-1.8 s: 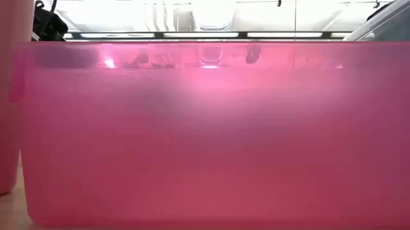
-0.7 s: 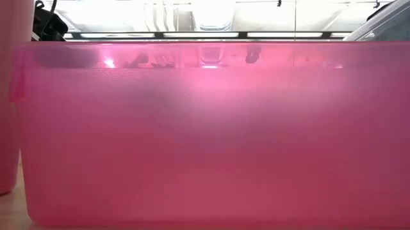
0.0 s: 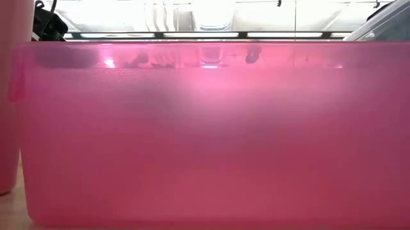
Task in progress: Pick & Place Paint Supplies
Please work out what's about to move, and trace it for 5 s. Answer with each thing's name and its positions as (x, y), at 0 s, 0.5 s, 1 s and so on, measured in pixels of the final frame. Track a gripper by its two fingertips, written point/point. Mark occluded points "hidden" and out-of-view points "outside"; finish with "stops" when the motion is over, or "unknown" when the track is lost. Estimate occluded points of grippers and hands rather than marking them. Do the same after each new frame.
left gripper: (95, 61)/(80, 64) (95, 61)/(80, 64) (95, 61)/(80, 64) (95, 61)/(80, 64) (95, 61)/(80, 64) (92, 61)/(76, 64) (86, 54)/(65, 55) (81, 39)/(50, 33) (77, 26)/(38, 15) outside outside
right gripper: (343, 61)/(356, 64) (343, 61)/(356, 64) (343, 59)/(357, 63) (342, 53)/(360, 58) (342, 43)/(365, 49) (343, 39)/(372, 41) (344, 37)/(379, 33) (343, 33)/(380, 28) (340, 29)/(378, 23) (332, 29)/(365, 19) (332, 31)/(365, 19)

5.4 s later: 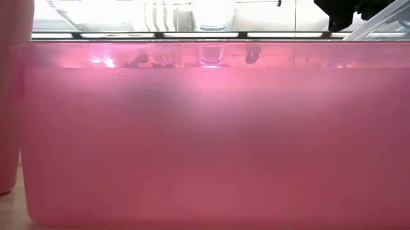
red paint bottle: (9, 80) (9, 80) (9, 80) (9, 80) (9, 80) (9, 80) (9, 80) (9, 80) (10, 79) (12, 78) (20, 69)
left gripper: outside outside outside outside outside outside outside (38, 37)/(0, 32) (42, 46)/(0, 42) (47, 61)/(0, 58) (58, 59)/(0, 56)

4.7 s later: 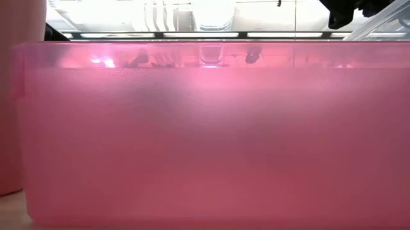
red paint bottle: (14, 77) (25, 63) (53, 38) (111, 22) (140, 18) (143, 17) (152, 14) (160, 11) (170, 9) (179, 9) (179, 12)
left gripper: (48, 64)/(0, 61) (64, 56)/(0, 53) (83, 27)/(24, 24) outside outside outside outside outside outside outside outside
right gripper: (332, 28)/(366, 17) (330, 26)/(367, 14) (318, 16)/(369, 7) outside outside outside outside outside outside outside outside

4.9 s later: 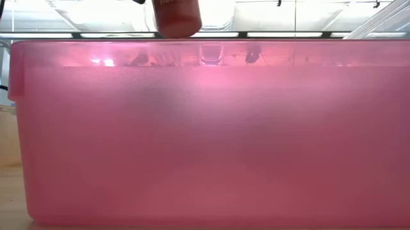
red paint bottle: (176, 10) (192, 19) (205, 17) (206, 17) (204, 19) (218, 15) (236, 10) hidden hidden hidden (397, 36)
left gripper: outside (206, 0)/(157, 16) (221, 0)/(165, 14) (222, 0)/(166, 14) (220, 0)/(165, 15) (207, 0)/(159, 15) (192, 0)/(152, 14) outside outside outside outside

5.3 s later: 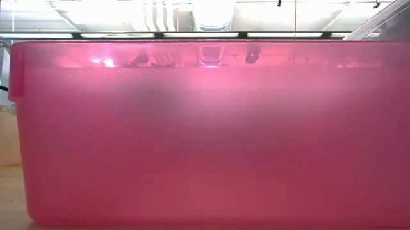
red paint bottle: (398, 48) (400, 64) hidden hidden hidden hidden hidden hidden hidden hidden hidden
right gripper: (384, 32)/(407, 35) (383, 42)/(407, 48) (389, 43)/(409, 50) outside outside outside outside outside outside outside outside

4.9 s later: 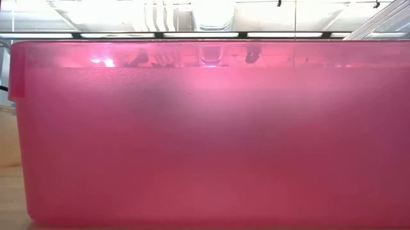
right gripper: outside outside (257, 29)/(267, 39) (246, 51)/(258, 54) (246, 71)/(260, 72) (253, 82)/(268, 82) (253, 88)/(270, 88) (252, 90)/(268, 90) (252, 92)/(267, 92) (252, 94)/(266, 94) (251, 95)/(265, 95)

